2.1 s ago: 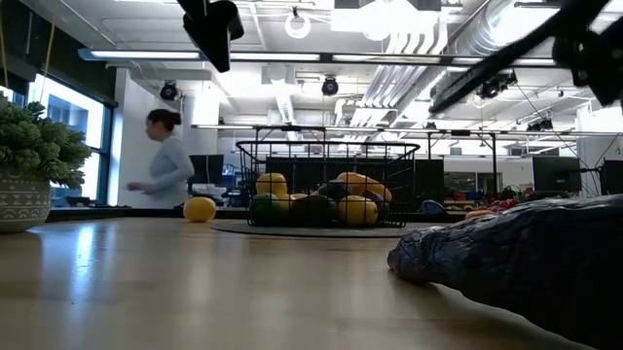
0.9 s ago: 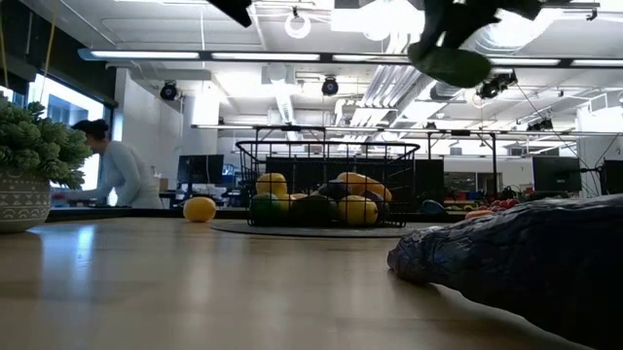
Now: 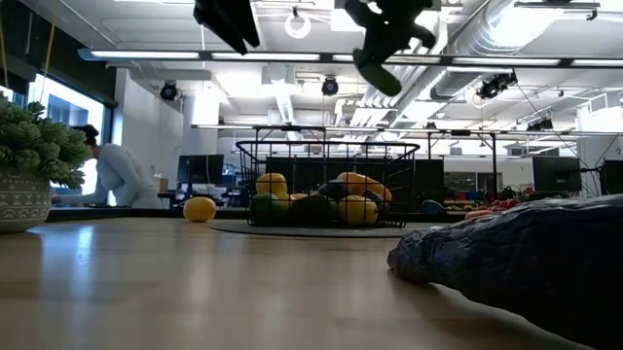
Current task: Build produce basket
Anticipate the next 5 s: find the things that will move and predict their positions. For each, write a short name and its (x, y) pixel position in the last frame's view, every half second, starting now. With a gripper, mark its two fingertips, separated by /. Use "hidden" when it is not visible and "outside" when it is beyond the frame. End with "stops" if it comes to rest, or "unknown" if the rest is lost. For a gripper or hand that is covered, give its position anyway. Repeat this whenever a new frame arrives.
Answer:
green cucumber: (377, 73) (363, 110) (366, 143) (375, 169) (381, 187) (386, 189) stops
robot's left gripper: (245, 54)/(256, 48) (227, 52)/(242, 54) (212, 59)/(225, 66) (209, 74)/(221, 79) (214, 89)/(221, 97) (211, 107)/(213, 108) (215, 109)/(214, 107) (225, 120)/(216, 121) (218, 159)/(204, 158) (210, 179)/(196, 176) (200, 193)/(185, 188)
robot's right gripper: (362, 66)/(369, 68) (344, 105)/(351, 107) (350, 143)/(358, 144) (360, 162)/(374, 163) (355, 154)/(377, 157) (360, 131)/(380, 135) (367, 116)/(387, 120) (368, 116)/(386, 119) (372, 118)/(390, 121) stops

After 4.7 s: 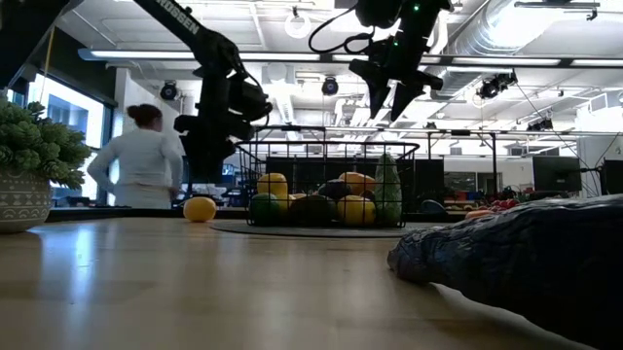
yellow lemon: (200, 209) (200, 209) (200, 209) (199, 209) (199, 203) (203, 175) (222, 163) (248, 160) (275, 158) (290, 171) (295, 185)
robot's left gripper: (208, 181)/(195, 177) (202, 197)/(188, 194) (204, 205)/(191, 204) (204, 212)/(193, 211) (199, 212)/(194, 211) (206, 185)/(202, 185) (218, 139)/(217, 140) (264, 115)/(266, 115) (288, 139)/(291, 140) (287, 168)/(290, 171) (280, 161)/(286, 167)
robot's right gripper: (373, 119)/(391, 121) (373, 119)/(391, 121) (373, 119)/(391, 121) (373, 119)/(391, 121) (373, 119)/(391, 121) (372, 119)/(390, 121) (374, 107)/(393, 111) (373, 103)/(392, 108) (373, 103)/(392, 109) (378, 106)/(397, 111) (385, 102)/(405, 106)

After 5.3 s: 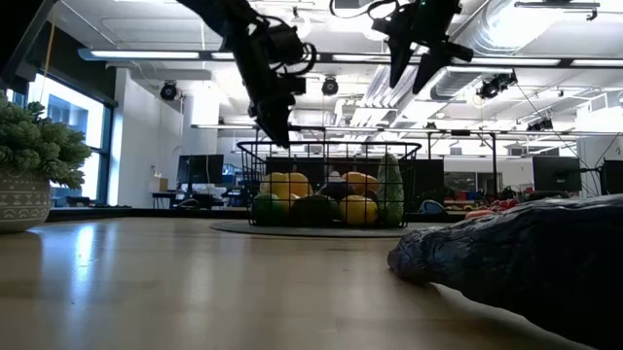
orange carrot: (483, 220) (483, 220) (483, 220) (483, 220) (483, 220) (483, 220) (483, 220) (483, 220) (477, 212) (447, 174) (418, 136)
robot's left gripper: (280, 145)/(286, 148) (286, 107)/(293, 99) (276, 129)/(282, 120) (278, 123)/(285, 114) (264, 104)/(274, 92) (252, 88)/(264, 75) (253, 87)/(264, 73) (237, 102)/(248, 89) (235, 103)/(247, 90) (234, 103)/(245, 92) (232, 104)/(242, 94)
robot's right gripper: (392, 88)/(412, 94) (434, 94)/(454, 94) (463, 102)/(482, 97) (476, 133)/(496, 135) (481, 154)/(503, 157) (475, 170)/(496, 175) (467, 183)/(482, 187) (477, 218)/(490, 217) (476, 233)/(488, 230) (474, 220)/(481, 222) (431, 154)/(436, 162)

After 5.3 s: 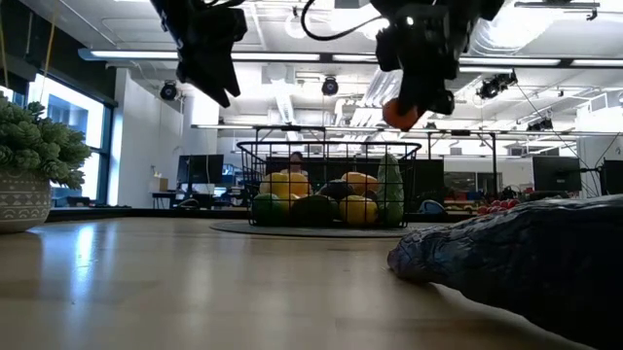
orange carrot: (400, 114) (365, 111) (358, 138) (359, 156) (356, 176) (354, 185) stops
robot's left gripper: (229, 106)/(237, 97) (227, 107)/(235, 98) (227, 107)/(236, 97) (227, 107)/(236, 98) (227, 107)/(236, 97) (211, 99)/(216, 83) (146, 90)/(145, 62) (66, 68)/(56, 24) (16, 56)/(16, 7) outside outside
robot's right gripper: (399, 117)/(402, 126) (355, 110)/(359, 116) (353, 149)/(357, 153) (354, 156)/(362, 162) (356, 140)/(367, 148) (354, 102)/(368, 117) (361, 97)/(379, 113) (377, 92)/(397, 110) (396, 96)/(412, 113) (402, 97)/(415, 114) (402, 98)/(414, 114)

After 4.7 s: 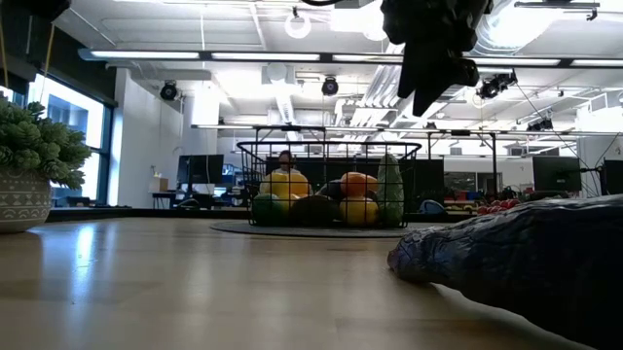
green grape bunch: hidden hidden hidden hidden (55, 128) (178, 103) (276, 90) (280, 115) (279, 135) (281, 139) (281, 141)
robot's left gripper: outside outside outside outside outside/(4, 121) (208, 102)/(221, 92) (298, 101)/(306, 93) (290, 121)/(297, 117) (286, 143)/(292, 141) (284, 152)/(290, 151) (287, 152)/(295, 150)
robot's right gripper: (402, 98)/(415, 114) (402, 98)/(414, 114) (404, 99)/(415, 115) (407, 98)/(419, 115) (413, 96)/(424, 114) (389, 77)/(402, 96) (384, 85)/(401, 102) (387, 93)/(408, 108) (406, 105)/(430, 116) (427, 113)/(454, 122) (437, 118)/(464, 124)

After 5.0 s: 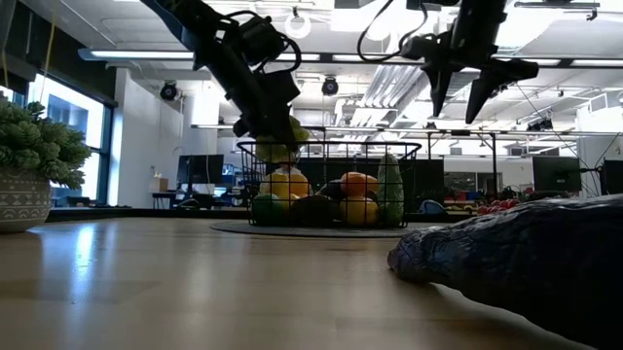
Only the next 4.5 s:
orange carrot: (354, 185) (354, 185) (372, 188) (380, 190) stops
green grape bunch: (281, 141) (284, 155) (292, 180) (295, 190) stops
red grape bunch: (502, 211) (502, 211) (502, 211) (502, 211) (502, 211) (502, 211) (502, 211) (481, 186) (454, 154) (433, 128)
robot's left gripper: (287, 152)/(295, 150) (282, 155)/(294, 152) (281, 154)/(292, 151) (291, 121)/(301, 120) (280, 111)/(291, 109) (278, 111)/(289, 110) (278, 111)/(289, 110) (275, 114)/(287, 113) (265, 110)/(277, 108) (254, 114)/(266, 112)
robot's right gripper: (437, 118)/(464, 124) (444, 120)/(472, 125) (456, 125)/(483, 127) (463, 132)/(492, 132) (486, 161)/(518, 158) (488, 197)/(520, 196) (488, 221)/(521, 224) (501, 226)/(504, 226) (463, 193)/(464, 193) (419, 122)/(419, 122)

